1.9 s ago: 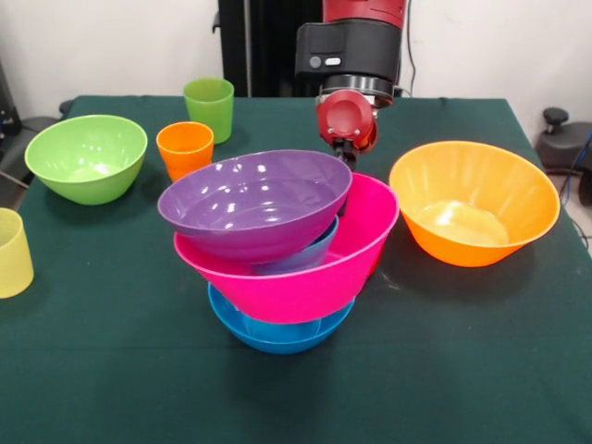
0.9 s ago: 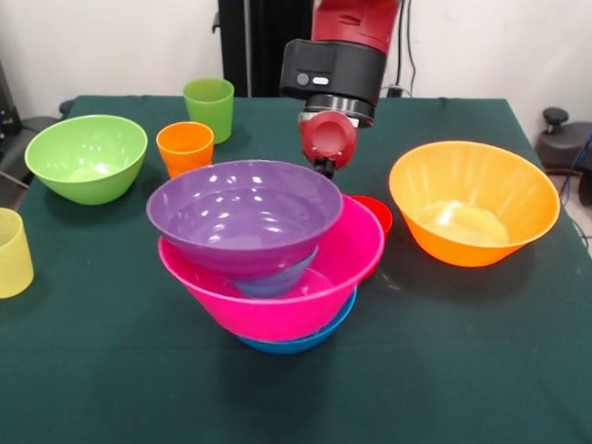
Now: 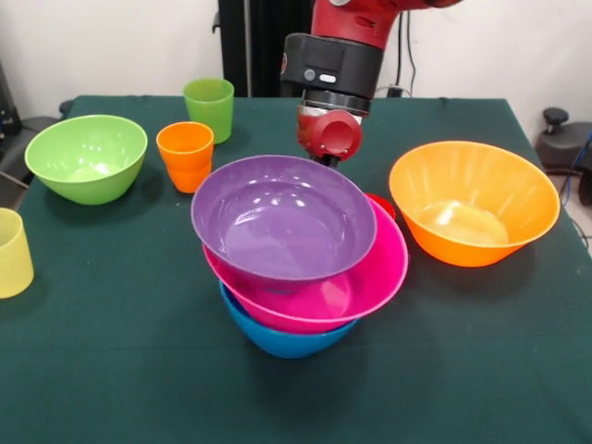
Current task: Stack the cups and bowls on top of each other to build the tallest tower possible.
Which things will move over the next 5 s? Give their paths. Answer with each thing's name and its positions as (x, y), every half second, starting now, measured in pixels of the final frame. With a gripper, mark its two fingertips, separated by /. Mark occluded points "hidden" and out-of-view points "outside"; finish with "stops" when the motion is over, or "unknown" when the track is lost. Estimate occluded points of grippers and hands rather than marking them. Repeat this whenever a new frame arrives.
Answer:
pink bowl: (304, 263) (290, 265) (292, 268) (286, 268) (271, 261) (261, 257) (264, 258) (270, 261) (272, 262) (275, 265) (283, 266)
purple bowl: (284, 222) (279, 232) (281, 234) (273, 231) (251, 221) (233, 216) (233, 217) (239, 219) (241, 221) (245, 224) (255, 229)
small light blue bowl: (282, 253) hidden hidden hidden hidden (253, 250) (256, 253) (261, 255) (263, 257) (265, 259) (272, 261)
robot gripper: (320, 227)/(316, 220) (312, 229)/(310, 223) (311, 229)/(309, 222) (310, 226)/(310, 219) (312, 222)/(312, 214) (314, 221)/(314, 214) (315, 223)/(316, 216) (318, 224)/(319, 217) (320, 225)/(321, 218) (321, 228)/(322, 221) (326, 235)/(326, 228)

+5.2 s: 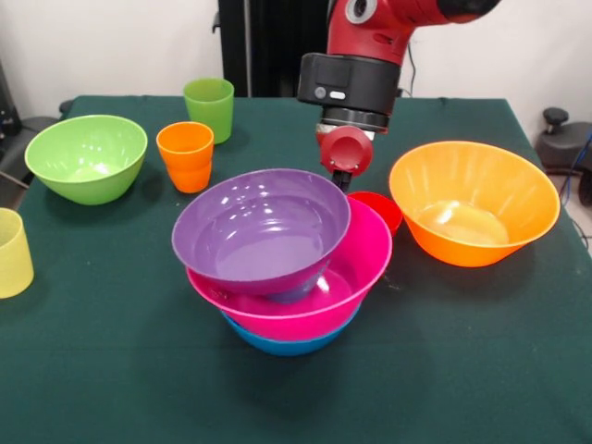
robot gripper: (329, 239)/(328, 231) (327, 241)/(326, 233) (326, 241)/(325, 231) (325, 241)/(323, 220) (327, 241)/(324, 218) (339, 239)/(331, 214) (352, 232)/(340, 209) (352, 226)/(340, 203) (352, 217)/(340, 195) (357, 205)/(343, 185) (343, 191)/(330, 176)

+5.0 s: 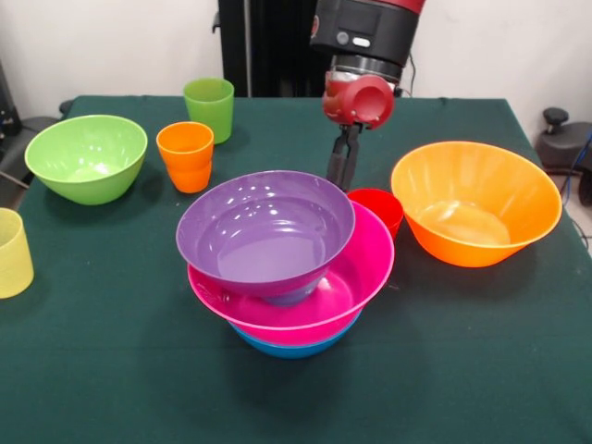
robot gripper: (343, 191)/(330, 176) (314, 157)/(307, 149) (286, 142)/(287, 129) (266, 140)/(263, 126) (259, 136)/(253, 118) (249, 132)/(240, 112) (240, 131)/(230, 109) (246, 126)/(233, 104) (271, 129)/(249, 108) (292, 134)/(264, 115) (312, 130)/(280, 113)

